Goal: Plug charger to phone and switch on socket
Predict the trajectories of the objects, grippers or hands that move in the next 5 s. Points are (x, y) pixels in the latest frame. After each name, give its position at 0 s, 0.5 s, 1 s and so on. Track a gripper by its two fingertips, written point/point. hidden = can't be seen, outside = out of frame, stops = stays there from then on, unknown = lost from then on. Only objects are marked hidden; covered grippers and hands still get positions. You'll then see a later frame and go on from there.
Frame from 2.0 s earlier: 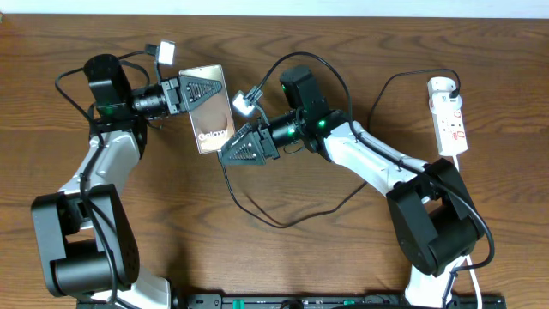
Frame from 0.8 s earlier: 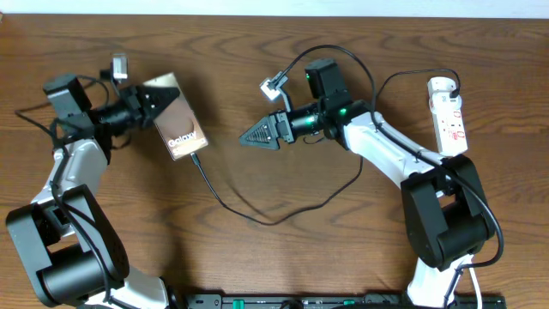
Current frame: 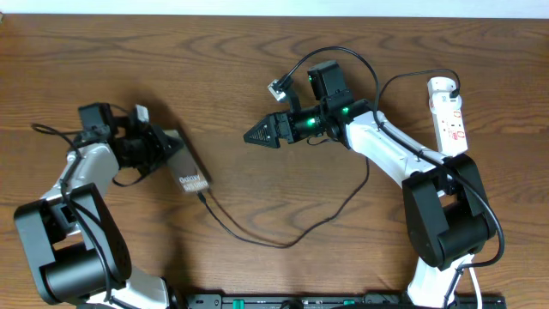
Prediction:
Galaxy smartphone: (184, 160) (189, 173) (191, 178) (194, 183) (201, 180) stops
black charging cable: (358, 191) (363, 191) (366, 191) (369, 191) (372, 191) stops
robot's left gripper: (181, 144)/(182, 144) (184, 156)/(185, 155) (186, 167)/(187, 166) (185, 168)/(189, 164) (183, 172)/(194, 161) (180, 178)/(194, 164) (177, 184)/(192, 169) (170, 187)/(192, 166) (148, 162)/(175, 143) stops
robot's right gripper: (246, 138)/(264, 133) (247, 140)/(265, 135) (247, 141)/(265, 136) (247, 141)/(265, 136) (247, 141)/(265, 136) (247, 141)/(265, 136) (248, 142)/(265, 137) (249, 143)/(269, 139) (307, 142)/(344, 146) (443, 82)/(490, 107) (478, 94)/(517, 106)

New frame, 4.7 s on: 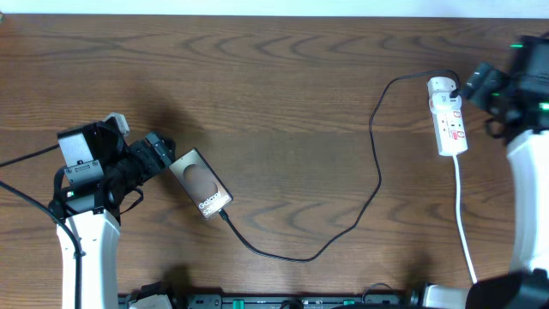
robot's right gripper: (479, 82)/(524, 108) (461, 101)/(492, 106) (443, 115)/(468, 119) (447, 109)/(476, 112) (436, 106)/(467, 108) (440, 105)/(471, 110) (434, 110)/(465, 116) (427, 108)/(458, 112) stops

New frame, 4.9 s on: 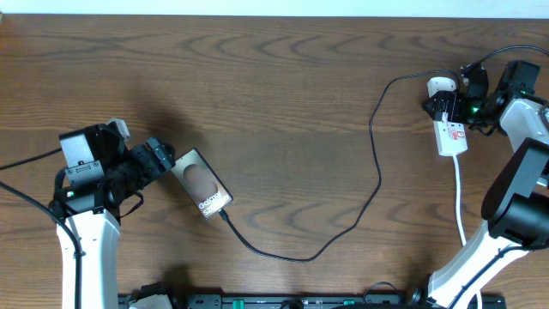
robot's right gripper: (424, 106)/(455, 111) (425, 108)/(455, 112) (426, 109)/(455, 115) (426, 109)/(455, 114) (425, 106)/(454, 112) (425, 107)/(454, 113) (424, 107)/(454, 113) (424, 107)/(454, 113) (424, 105)/(453, 113) (431, 110)/(463, 125) (472, 102)/(510, 128)

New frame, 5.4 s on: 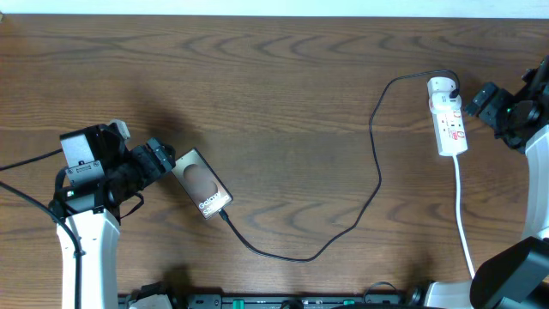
robot's left gripper: (145, 169)/(173, 149) (145, 169)/(173, 149) (136, 184)/(167, 162) (123, 158)/(161, 149) (141, 174)/(181, 173) (137, 177)/(178, 174) stops
robot's right gripper: (473, 104)/(510, 131) (473, 104)/(510, 131) (473, 104)/(510, 131) (473, 104)/(510, 131) (473, 104)/(510, 131) (473, 104)/(510, 131) (473, 104)/(510, 131) (473, 105)/(511, 132) (474, 96)/(515, 122) (427, 99)/(471, 113) (417, 157)/(459, 168)

